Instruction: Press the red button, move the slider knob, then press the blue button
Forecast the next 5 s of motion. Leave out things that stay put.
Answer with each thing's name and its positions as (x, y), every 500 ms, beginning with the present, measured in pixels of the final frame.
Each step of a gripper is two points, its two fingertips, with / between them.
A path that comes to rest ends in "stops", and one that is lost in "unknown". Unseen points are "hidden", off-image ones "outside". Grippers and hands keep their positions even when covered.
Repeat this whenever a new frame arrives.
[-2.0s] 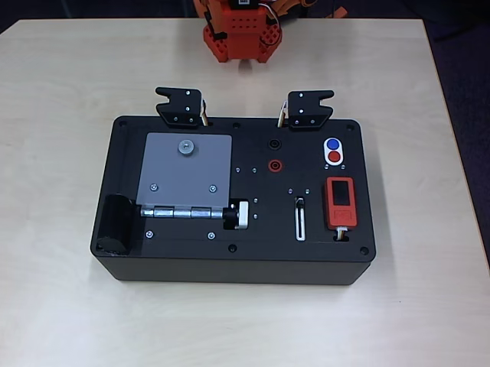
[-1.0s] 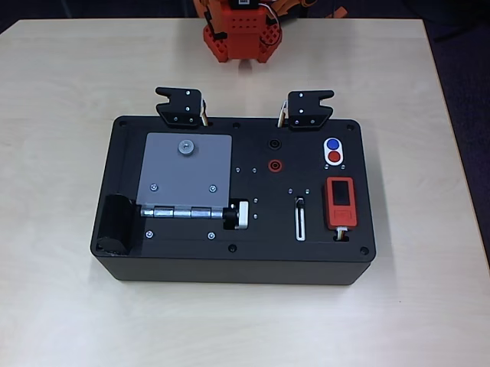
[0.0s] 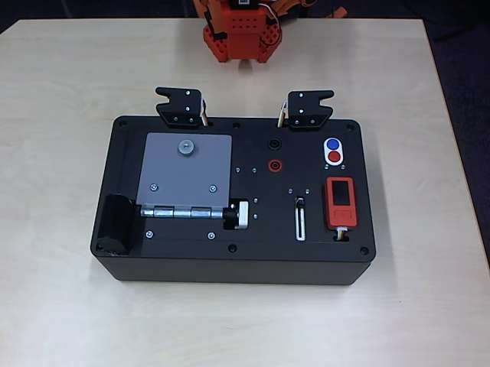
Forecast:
gripper: outside outside outside outside outside outside outside outside (364, 72)/(364, 72) (376, 125)/(376, 125) (377, 129)/(320, 140)

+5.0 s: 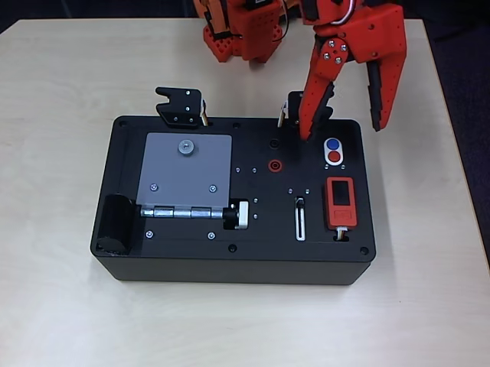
gripper: (377, 128)/(318, 140) (354, 136)/(288, 143) (330, 140)/(256, 146) (324, 149)/(243, 154) (329, 146)/(247, 153) (334, 145)/(251, 152) (340, 146)/(258, 155) (337, 149)/(255, 156) (337, 150)/(256, 158) (338, 145)/(256, 155) (326, 164)/(268, 171)

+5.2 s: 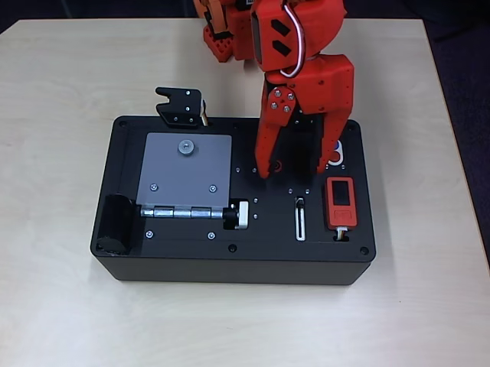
black slider knob: (300, 203) (300, 203) (300, 203) (300, 203) (301, 210) (301, 222) (301, 231) stops
gripper: (318, 172)/(283, 175) (318, 181)/(318, 181) (313, 187)/(313, 187) (309, 191)/(309, 191) (308, 201)/(308, 201) (306, 217)/(306, 217) (306, 226)/(306, 226) (304, 228)/(304, 228) (316, 210)/(316, 210) (318, 188)/(298, 190) (338, 147)/(305, 148)

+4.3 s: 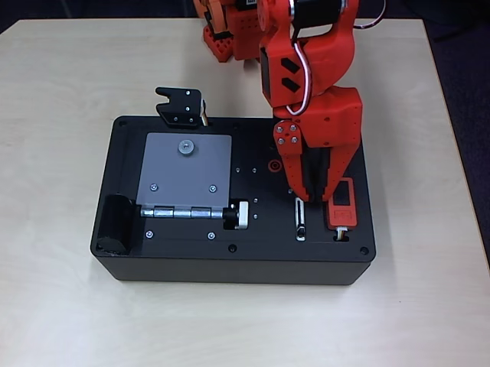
gripper: (322, 195)/(322, 195) (327, 166)/(295, 168) (344, 134)/(313, 136) (338, 135)/(308, 136) (341, 137)/(292, 138) (338, 140)/(284, 142) (338, 137)/(282, 140) (333, 137)/(277, 140) stops

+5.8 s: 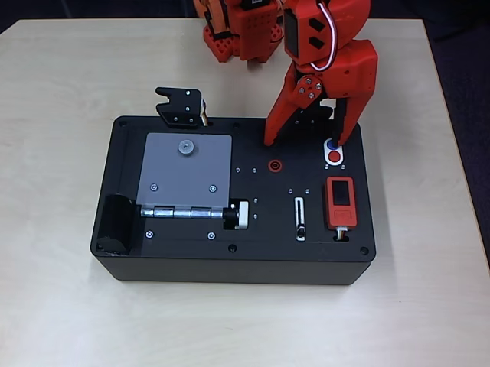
gripper: (334, 142)/(279, 145) (335, 137)/(279, 142) (326, 118)/(294, 120) (316, 90)/(316, 90) (300, 83)/(300, 83) (275, 87)/(275, 87) (264, 114)/(264, 114) (285, 77)/(285, 77) (267, 3)/(267, 3) outside outside

